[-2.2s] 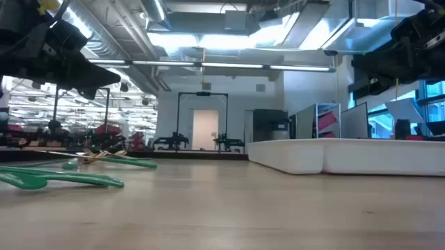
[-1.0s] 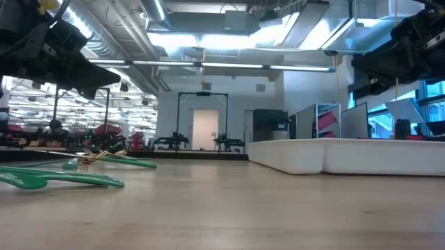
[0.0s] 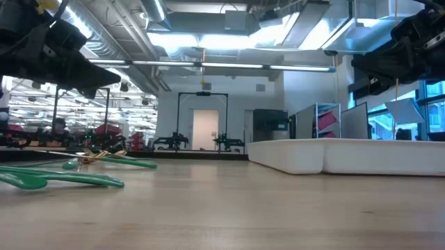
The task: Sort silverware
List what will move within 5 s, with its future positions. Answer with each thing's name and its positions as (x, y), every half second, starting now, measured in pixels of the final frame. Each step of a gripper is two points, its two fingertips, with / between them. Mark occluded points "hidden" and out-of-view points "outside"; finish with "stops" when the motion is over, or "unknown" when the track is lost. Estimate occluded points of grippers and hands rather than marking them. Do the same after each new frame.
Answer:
green-handled gold knife: (102, 159) (102, 159) (102, 159) (102, 159) (129, 159) (163, 163) (170, 167) (163, 171) stops
green-handled gold fork: (79, 162) (79, 162) (79, 162) (79, 162) (79, 162) (79, 162) (79, 162) (79, 162) (89, 162) (98, 161) (107, 161)
left gripper: (120, 77)/(118, 80) (125, 82)/(123, 85) (129, 86)/(127, 90) (97, 145)/(106, 147) (135, 160)/(141, 157) (175, 157)/(183, 155) (158, 152)/(167, 149) (111, 144)/(117, 142) (97, 151)/(113, 147) (82, 157)/(109, 151) (67, 163)/(106, 156)

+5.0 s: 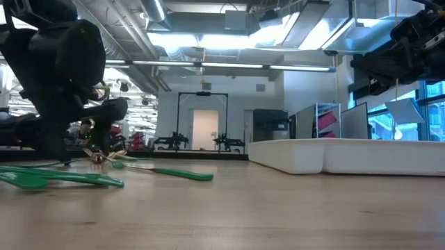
green-handled gold fork: (107, 161) (107, 161) (96, 161) (79, 148) (72, 152) (72, 161) (72, 161) (72, 161) (72, 161) (70, 161) (65, 159)
green-handled gold spoon: (65, 162) (80, 162) (84, 162) (81, 149) (81, 153) (82, 161) stops
left gripper: (67, 163)/(106, 156) (84, 163)/(114, 156) (88, 164)/(104, 162) (89, 152)/(96, 150) (85, 157)/(92, 155) (76, 165)/(84, 162) (65, 164)/(74, 161) (55, 163)/(65, 160) (51, 159)/(64, 156) (52, 162)/(64, 158) (48, 164)/(54, 160)

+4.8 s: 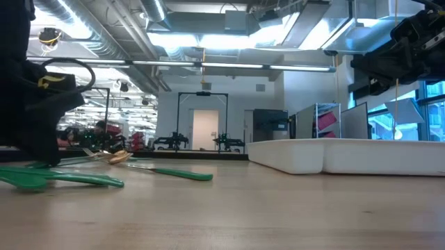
green-handled gold fork: (68, 160) (60, 157) (91, 127) (183, 83) (231, 26) (231, 3) (237, 7) (232, 1) hidden hidden hidden
left gripper: (53, 166)/(59, 162) (42, 160)/(47, 157) (72, 127)/(76, 125) (161, 92)/(165, 89) (215, 42)/(218, 38) (221, 17)/(223, 13) (226, 22)/(228, 18) (225, 12)/(227, 8) outside outside outside
right gripper: (351, 60)/(350, 65) (351, 60)/(350, 65) (351, 60)/(350, 65) (351, 60)/(350, 65) (352, 54)/(351, 59) (344, 27)/(343, 32) (298, 8)/(298, 14) outside outside outside outside

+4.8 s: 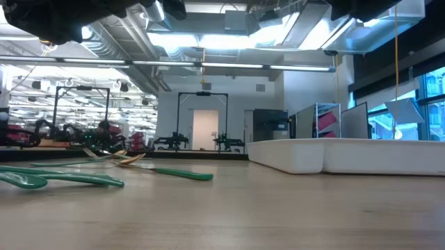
right gripper: outside outside outside outside outside outside (338, 137)/(334, 137) (340, 150)/(336, 150) (337, 155)/(333, 155) (339, 156)/(330, 156) (331, 141)/(319, 141)

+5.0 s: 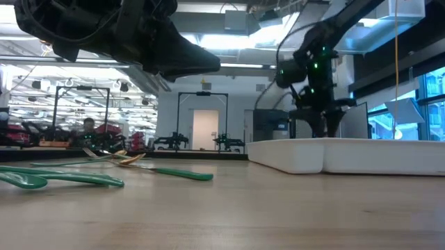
left gripper: (220, 62)/(219, 69) (182, 83)/(184, 80) (129, 121)/(134, 117) (114, 142)/(122, 137) (108, 139)/(115, 135) (108, 123)/(112, 119) (127, 79)/(132, 74) (139, 86)/(143, 82) (150, 93)/(154, 89) (157, 98)/(160, 93) (156, 97)/(159, 93)
right gripper: (331, 141)/(319, 141) (268, 116)/(263, 113) (239, 74)/(236, 85) (208, 67)/(204, 82) (193, 68)/(191, 82) (202, 78)/(201, 88) (273, 119)/(266, 118) outside outside outside outside

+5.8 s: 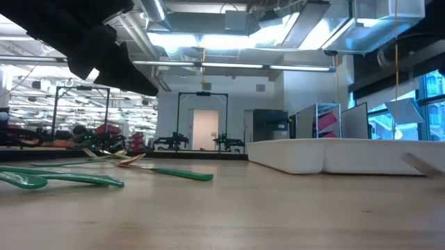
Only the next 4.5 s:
green-handled gold fork: (439, 173) (423, 142) (406, 111) (396, 92) hidden hidden hidden hidden hidden hidden
left gripper: (154, 96)/(158, 92) (154, 96)/(158, 92) (154, 96)/(158, 92) (155, 96)/(158, 92) (156, 96)/(159, 92) (157, 96)/(160, 92) (157, 96)/(161, 92) (159, 97)/(162, 93) (163, 100)/(166, 95) (154, 101)/(159, 97)
right gripper: outside outside outside (384, 105)/(378, 102) (364, 128)/(359, 126) (345, 152)/(340, 151) (334, 133)/(327, 130) (311, 99)/(303, 100) (267, 62)/(262, 72) (229, 58)/(227, 73)

